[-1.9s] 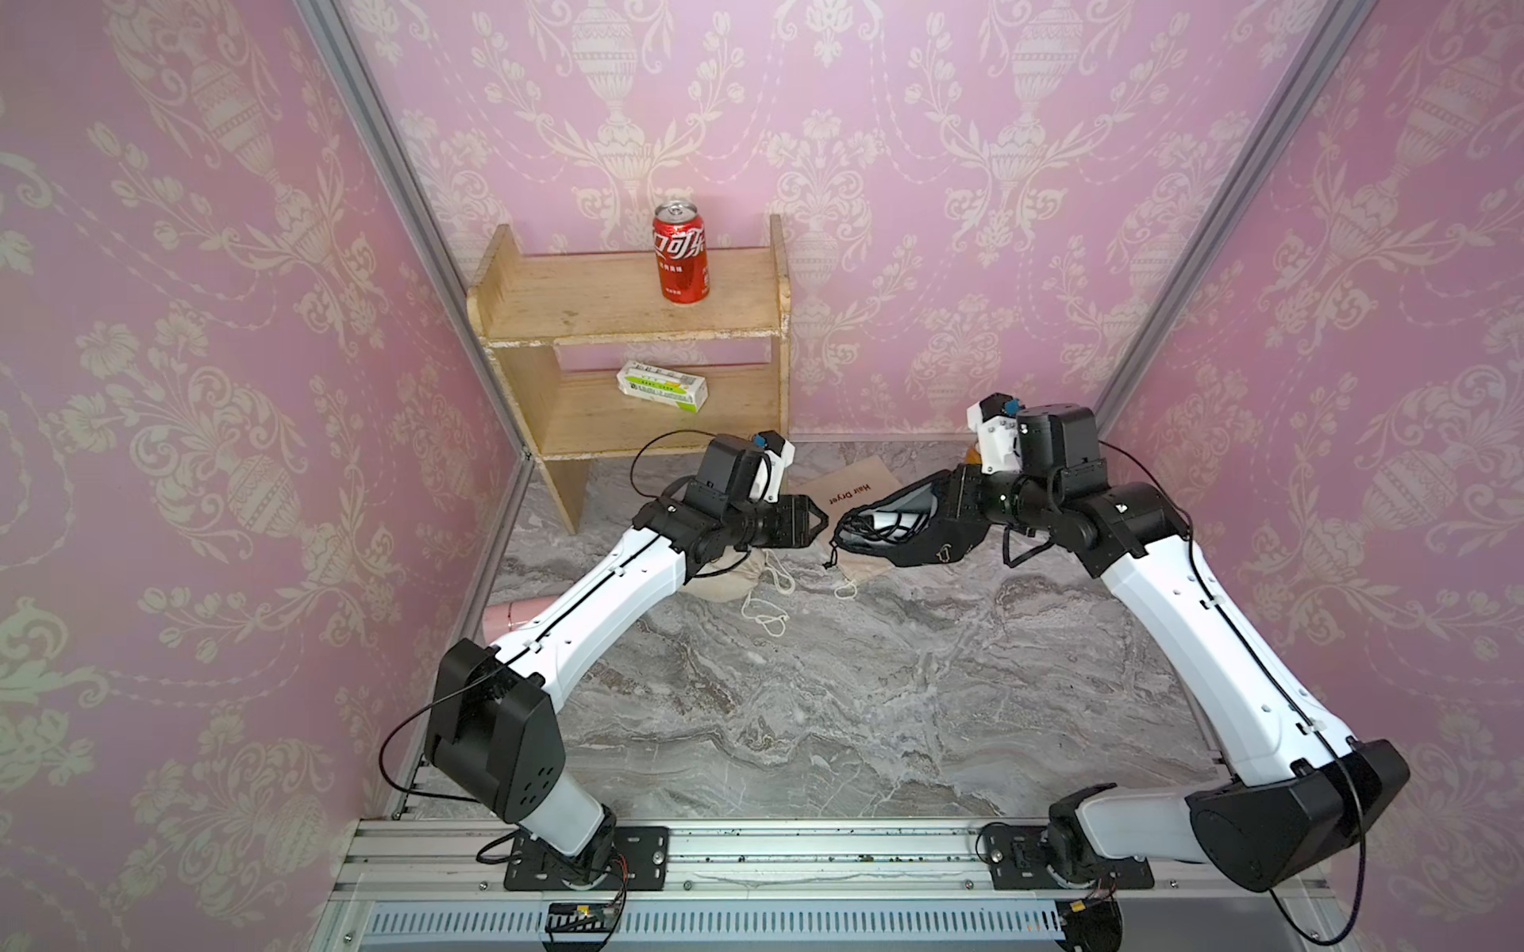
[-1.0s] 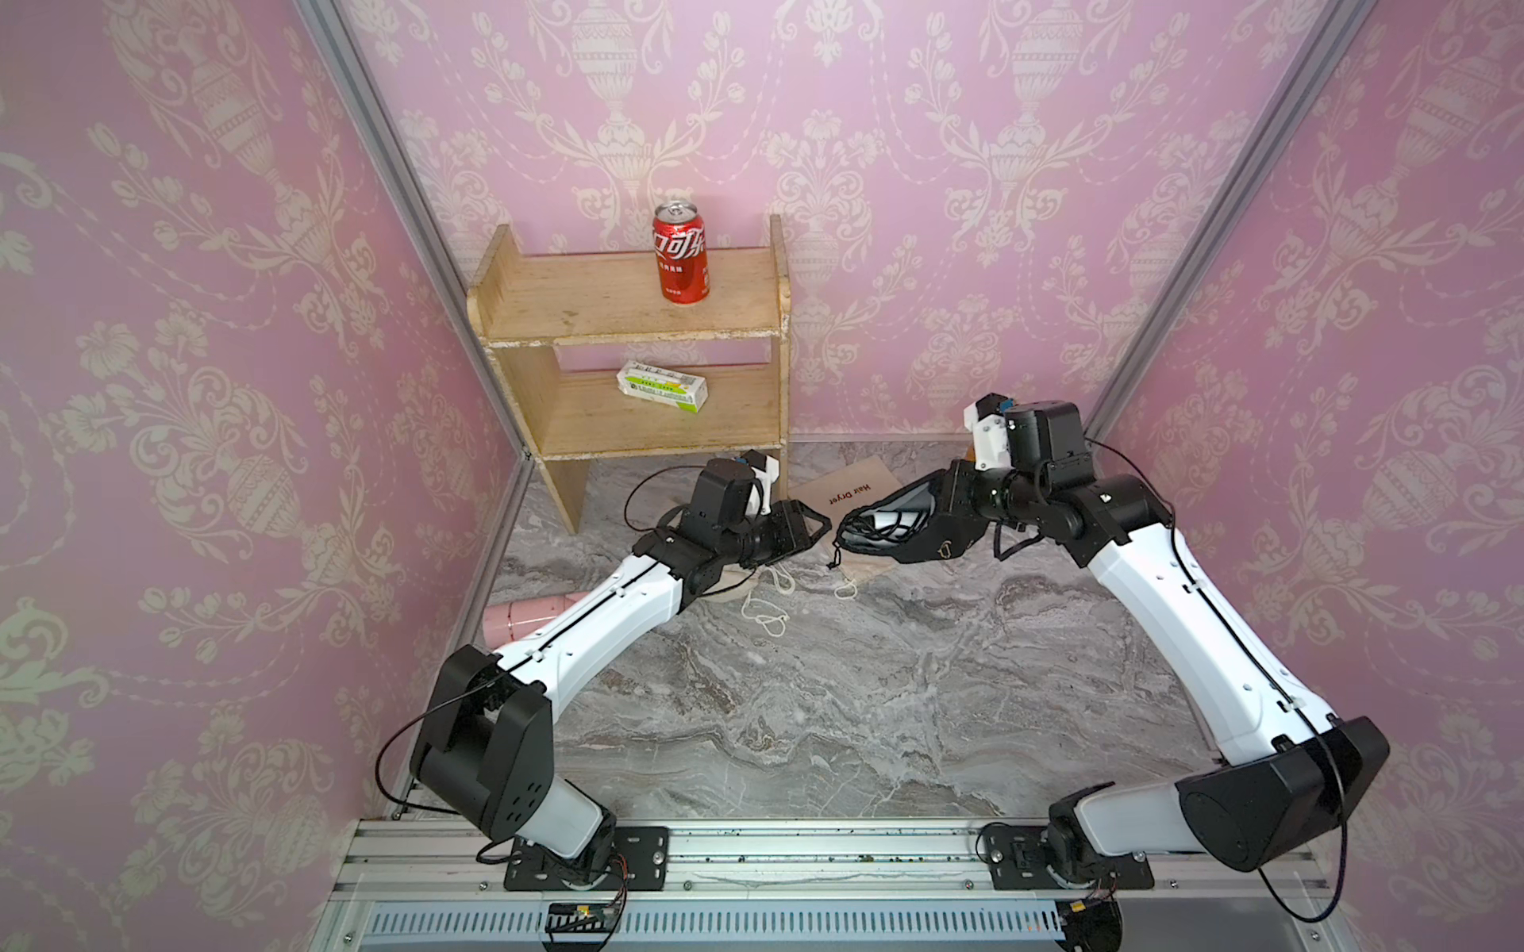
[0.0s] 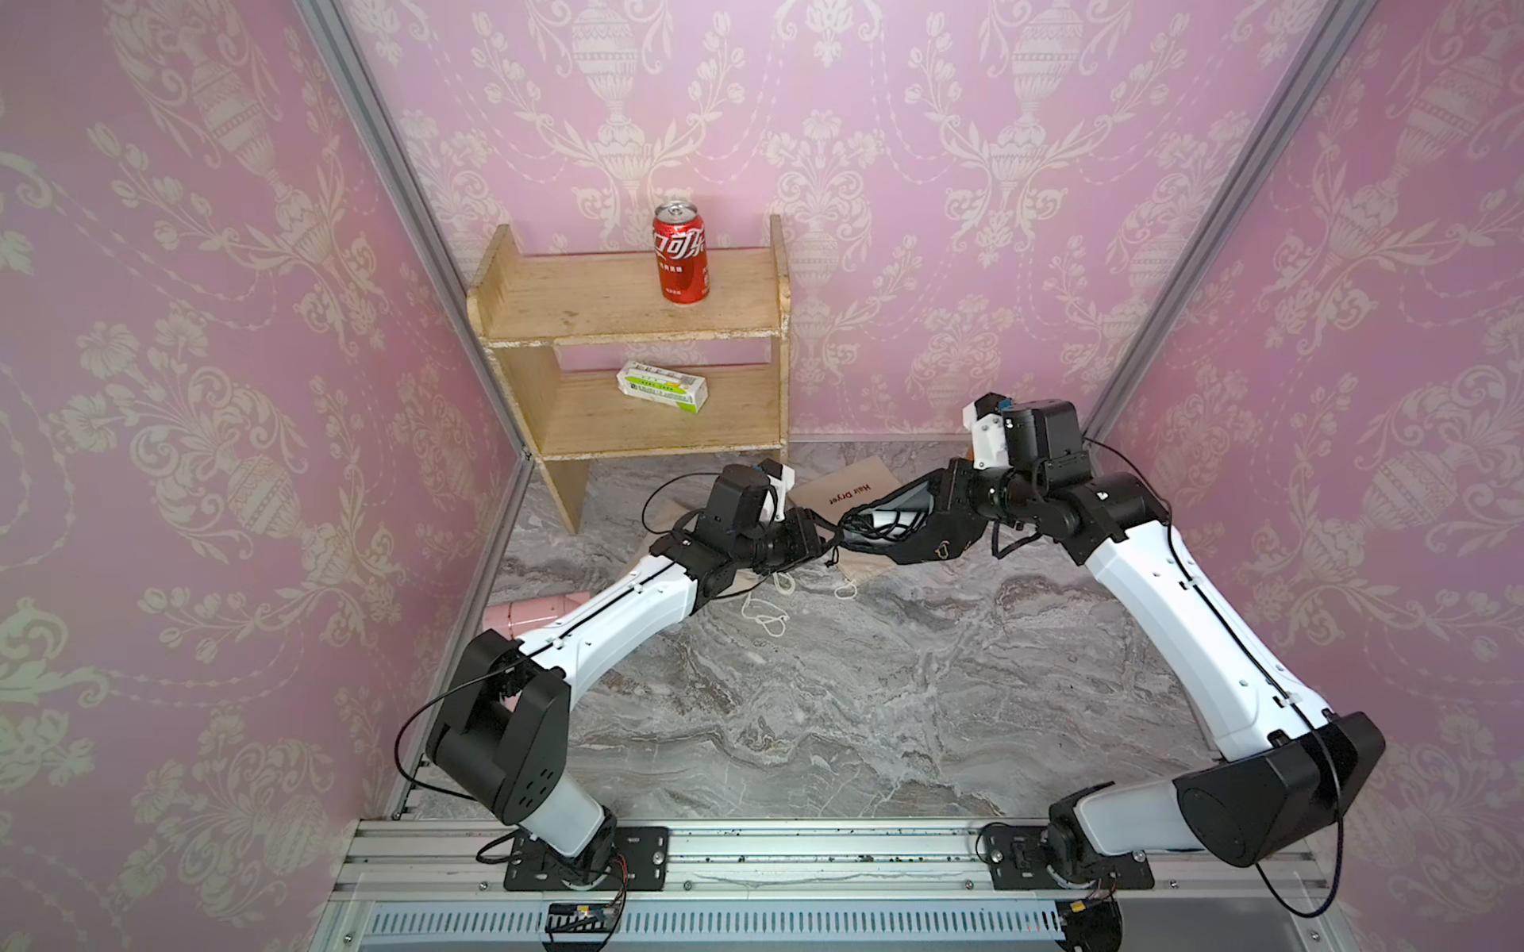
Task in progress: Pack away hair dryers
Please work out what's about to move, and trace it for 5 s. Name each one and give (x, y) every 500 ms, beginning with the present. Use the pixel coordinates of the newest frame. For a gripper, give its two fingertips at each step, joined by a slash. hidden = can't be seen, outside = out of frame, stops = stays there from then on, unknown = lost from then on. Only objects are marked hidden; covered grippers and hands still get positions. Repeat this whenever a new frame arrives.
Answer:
black drawstring bag: (912, 521) (914, 519) (916, 522) (895, 528) (857, 528) (855, 519) (857, 515) (859, 516) (858, 542) (857, 574) (859, 585)
robot's left gripper: (826, 543)/(842, 534) (834, 542)/(845, 537) (854, 528)/(855, 528) (846, 502)/(847, 501) (837, 491)/(838, 491) (823, 477)/(824, 477) (811, 481)/(812, 481) (820, 470)/(821, 470) (806, 553)/(806, 553) (793, 620)/(810, 613) (762, 617)/(794, 611)
robot's right gripper: (929, 484)/(930, 485) (929, 485)/(930, 485) (928, 485)/(930, 485) (936, 490)/(938, 490) (928, 497)/(930, 497) (933, 486)/(934, 486) (923, 478)/(924, 478) (913, 470)/(914, 470) (916, 565)/(917, 565) (909, 632)/(942, 635) (923, 609)/(961, 615)

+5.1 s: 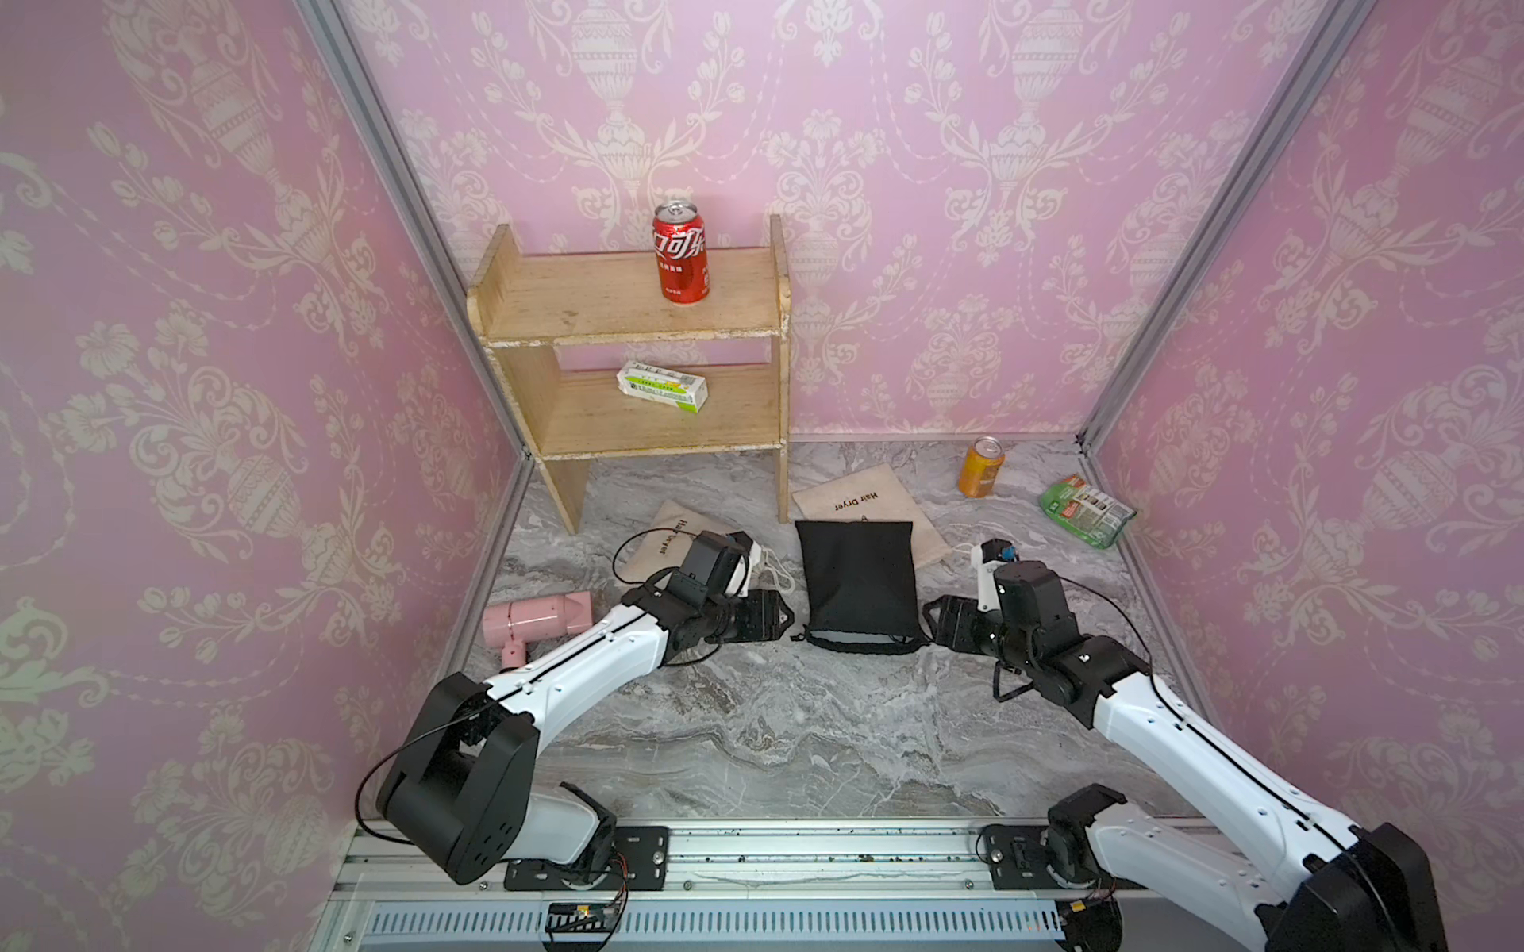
robot's left gripper: (760, 621)/(792, 618) (765, 614)/(794, 628) (781, 641)/(797, 661) (789, 630)/(803, 651) (797, 626)/(808, 643) (802, 634)/(803, 635) (801, 600)/(802, 601) (802, 596)/(803, 598) stops
robot's right gripper: (924, 609)/(961, 614) (921, 595)/(955, 598) (924, 582)/(955, 583) (932, 578)/(963, 580) (935, 575)/(965, 577) (938, 580)/(968, 582) (936, 612)/(965, 617) (932, 633)/(954, 658) (935, 633)/(942, 665) (930, 624)/(930, 653) (925, 635)/(925, 636)

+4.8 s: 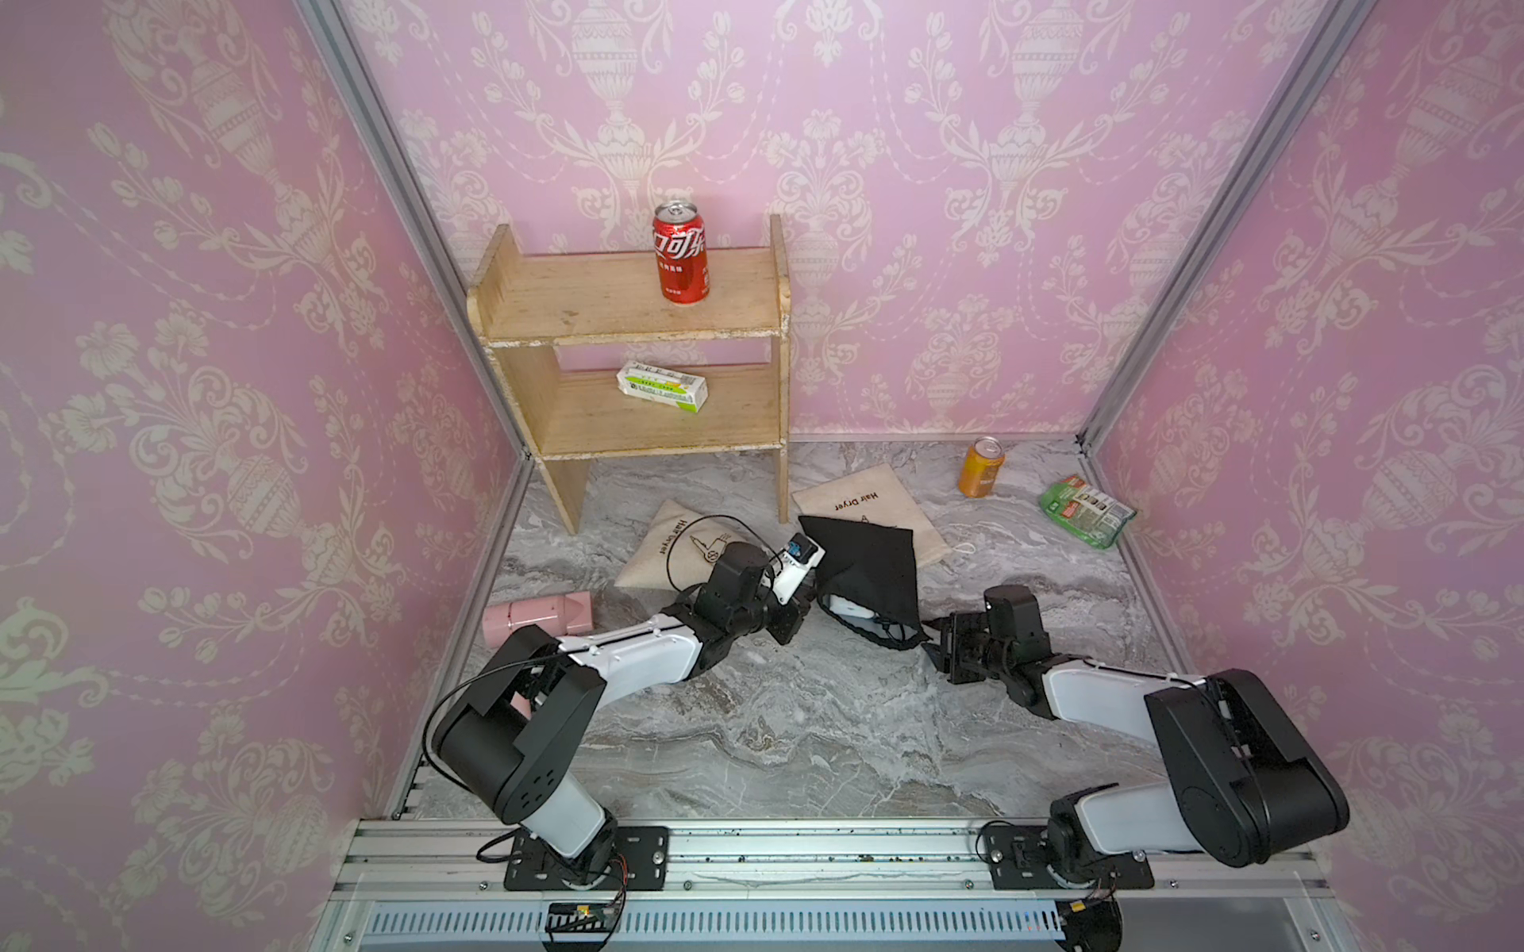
black drawstring bag: (862, 578) (868, 574) (884, 537) (894, 530) (898, 543) (904, 543) (880, 546) (848, 550) (778, 559) (707, 569) (688, 587)
flat beige cloth bag: (864, 524) (864, 524) (868, 527) (886, 544) stops
robot's left gripper: (813, 593)/(815, 594) (811, 586)/(813, 588) (820, 510)/(822, 511) (808, 457)/(810, 459) (759, 450)/(761, 451) (742, 449)/(744, 450) (736, 441)/(738, 442) (694, 437)/(696, 438) (620, 410)/(622, 410) (540, 429)/(543, 429) (527, 447)/(530, 447)
robot's right gripper: (924, 624)/(923, 644) (947, 630)/(947, 630) (1007, 545)/(1007, 546) (1032, 485)/(1032, 486) (1085, 496)/(1085, 496) (1137, 507)/(1138, 508) (1132, 510)/(1132, 511) (1072, 492)/(1072, 492) (984, 435)/(985, 435) (856, 458)/(857, 458) (808, 470)/(809, 470)

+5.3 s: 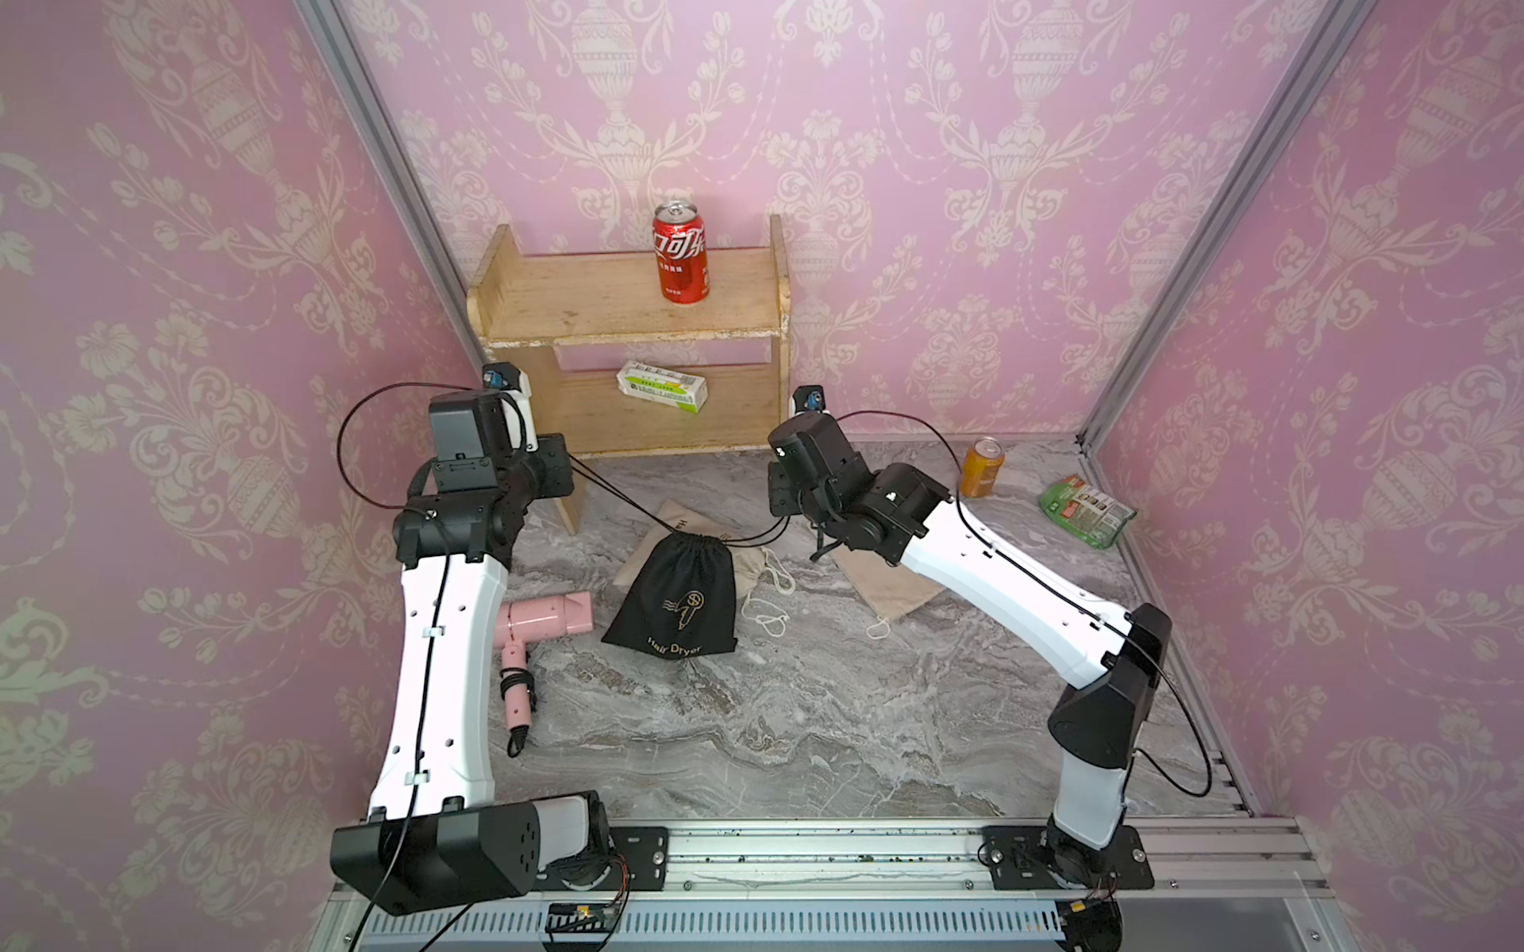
pink hair dryer: (531, 645) (531, 645) (531, 645) (531, 645) (531, 645) (531, 645) (531, 645) (531, 645) (532, 640) (541, 605) (612, 556)
robot's left gripper: (545, 450)/(547, 450) (564, 473)/(567, 473) (543, 499)/(607, 481) (658, 504)/(721, 508) (591, 552)/(662, 549) (482, 642)/(557, 610) (495, 696)/(556, 653) (498, 697)/(551, 663) (513, 692)/(548, 668) (511, 654)/(537, 636) (573, 583)/(601, 573)
robot's right gripper: (794, 466)/(794, 466) (772, 468)/(781, 467) (784, 531)/(842, 520) (955, 533)/(1012, 559) (865, 563)/(921, 573) (796, 622)/(845, 612) (818, 638)/(865, 624) (818, 635)/(863, 622) (815, 635)/(859, 621) (815, 634)/(860, 621) (843, 600)/(889, 597)

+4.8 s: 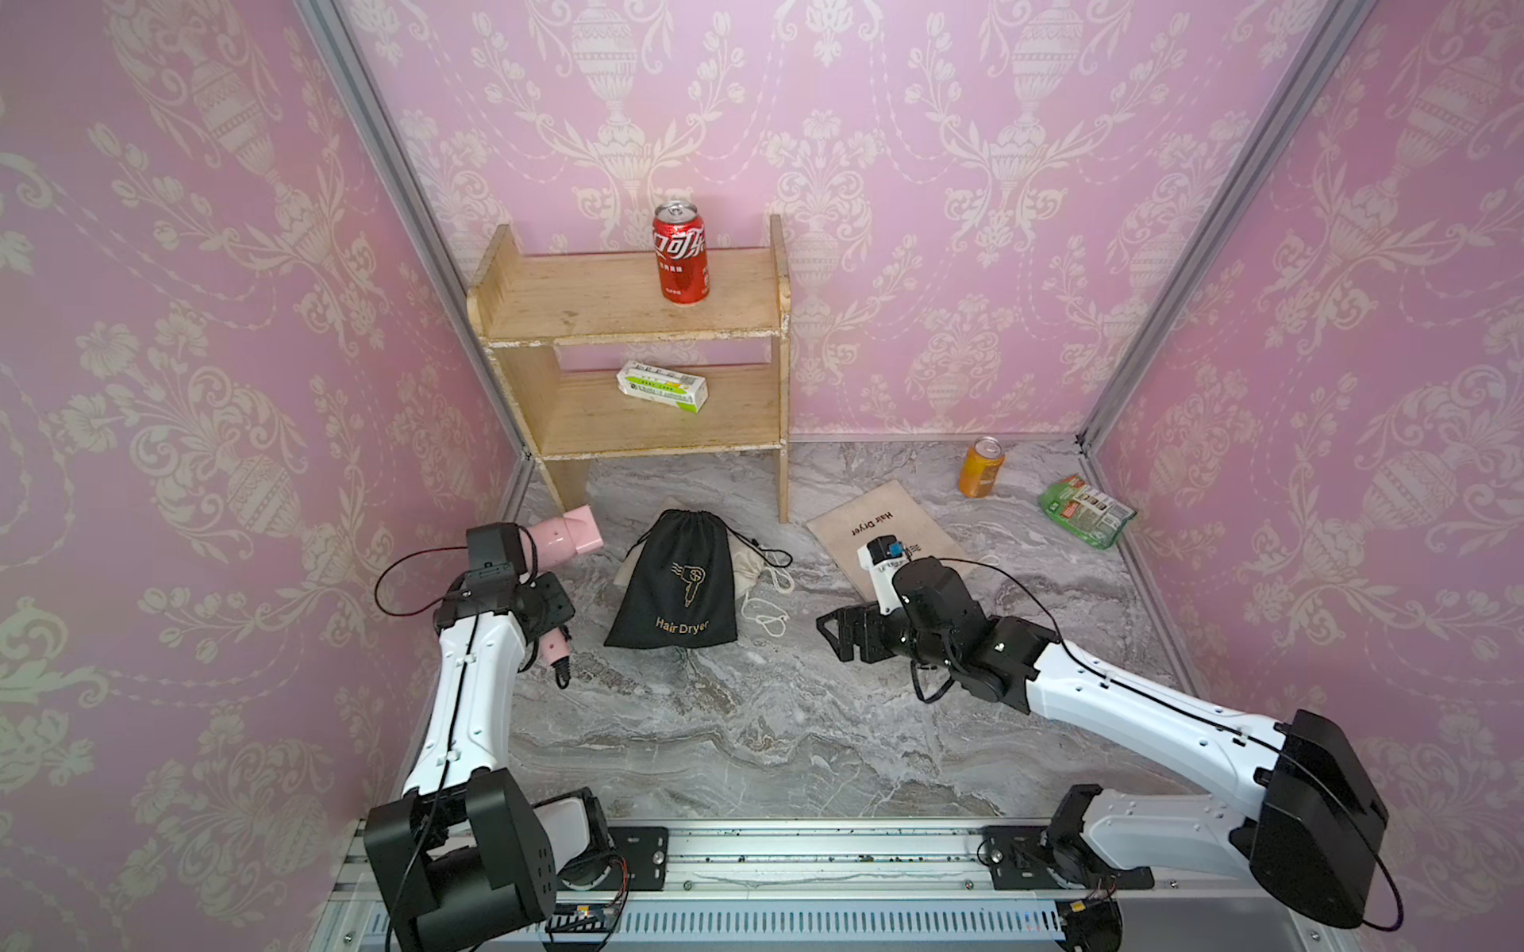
pink hair dryer: (548, 574) (710, 531) (876, 619) (914, 621) (925, 627) (918, 628) (908, 627) (906, 618) (930, 614) (943, 604) (941, 579)
robot's left gripper: (531, 621)/(558, 605) (669, 565)/(698, 568) (828, 625)/(851, 639) (869, 629)/(892, 644) (880, 611)/(913, 635) (854, 618)/(892, 647) (871, 627)/(887, 639) (856, 611)/(871, 631) (876, 597)/(889, 620) (880, 581)/(892, 605) (880, 559)/(893, 582)
robot's right gripper: (819, 621)/(864, 610) (916, 561)/(964, 570) (994, 549)/(1043, 573) (982, 573)/(1030, 597) (984, 573)/(1033, 597) (982, 573)/(1031, 596) (979, 574)/(1028, 596) (951, 564)/(997, 577) (927, 558)/(966, 565) (918, 552)/(954, 560) (915, 544)/(941, 548)

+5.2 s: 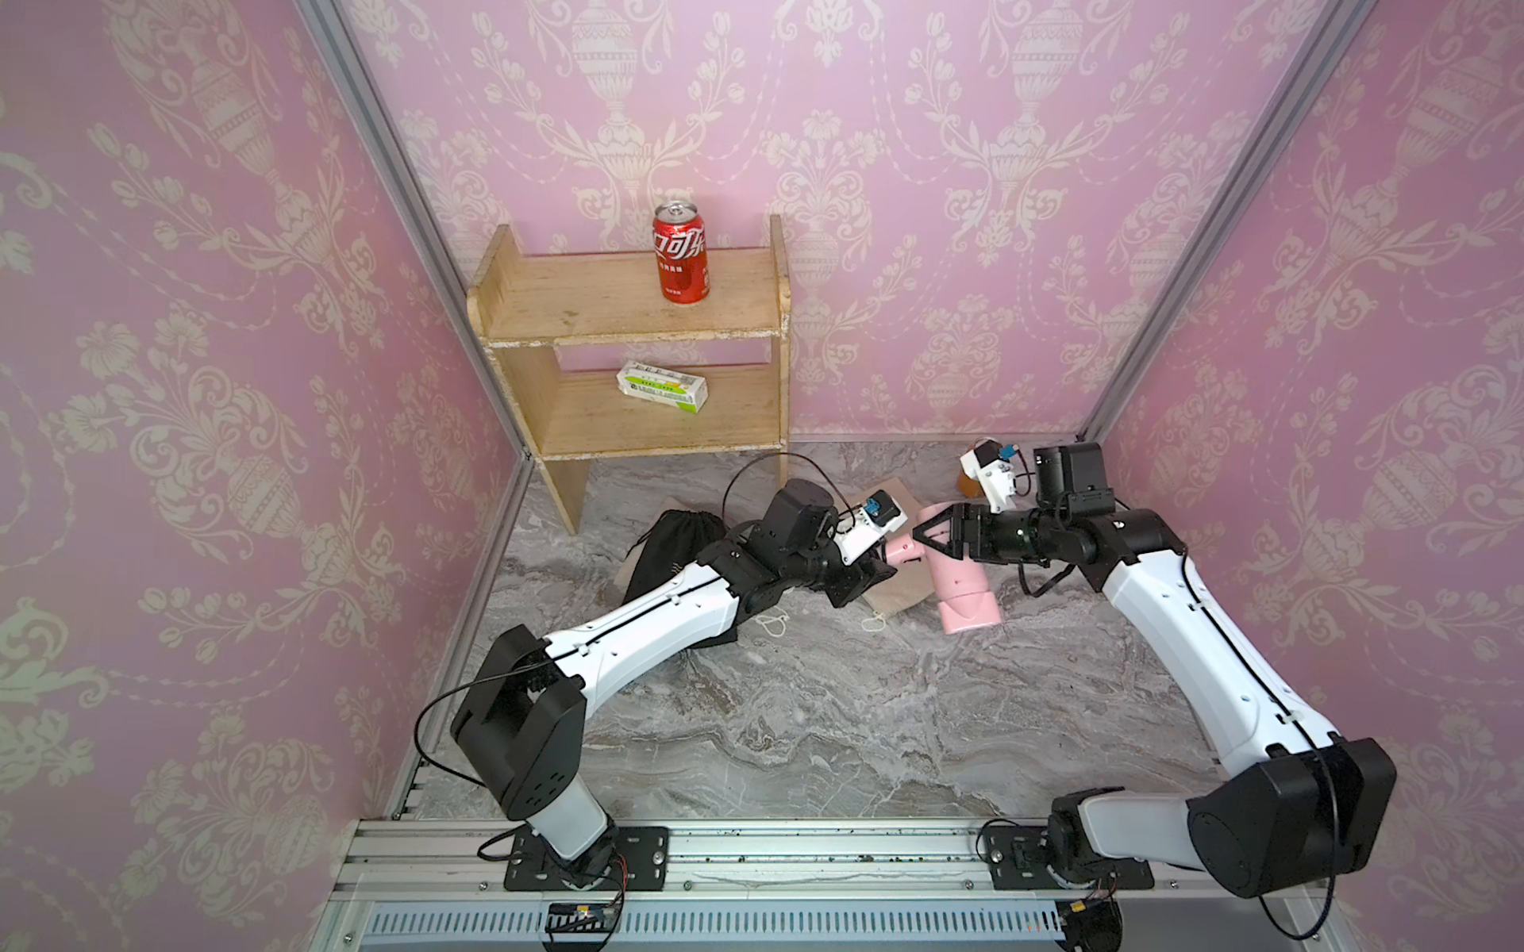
pink hair dryer: (941, 569) (924, 531) (929, 525) (935, 526) (933, 538) (926, 551) (923, 551) (912, 543) (897, 530) (891, 524) (888, 519)
robot's left gripper: (877, 547)/(891, 569) (877, 510)/(898, 525) (894, 498)/(918, 509) (894, 507)/(932, 526) (828, 522)/(866, 541) (845, 552)/(880, 565) (848, 558)/(886, 570) (803, 533)/(835, 540) (842, 511)/(857, 514) (865, 507)/(876, 510) (867, 507)/(873, 508)
robot's right gripper: (914, 533)/(940, 537) (911, 489)/(942, 496) (925, 475)/(957, 488) (946, 478)/(979, 492) (935, 489)/(968, 497) (911, 505)/(941, 509) (913, 506)/(944, 510) (889, 499)/(918, 499) (876, 487)/(903, 487) (868, 482)/(895, 482) (866, 477)/(892, 477)

